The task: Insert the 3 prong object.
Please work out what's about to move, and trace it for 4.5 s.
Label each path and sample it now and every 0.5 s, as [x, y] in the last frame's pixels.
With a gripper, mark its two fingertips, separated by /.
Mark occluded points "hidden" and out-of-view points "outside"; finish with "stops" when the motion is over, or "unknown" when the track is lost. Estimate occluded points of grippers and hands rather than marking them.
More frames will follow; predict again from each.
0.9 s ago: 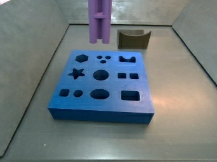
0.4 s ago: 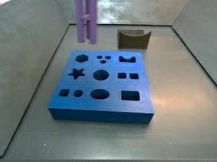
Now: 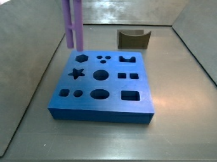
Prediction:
purple three-prong peg: [73, 11] [88, 24] [99, 26] [104, 28] [103, 30] [101, 31] [102, 33] [103, 37] [104, 41] [104, 48]
robot gripper: outside [102, 19]/[82, 14] [108, 20]/[92, 14] [109, 24]/[99, 17] [107, 25]/[98, 18] [105, 27]/[95, 19] [106, 29]/[96, 22] [107, 33]/[98, 25] [109, 37]/[100, 30] [109, 46]/[100, 38]

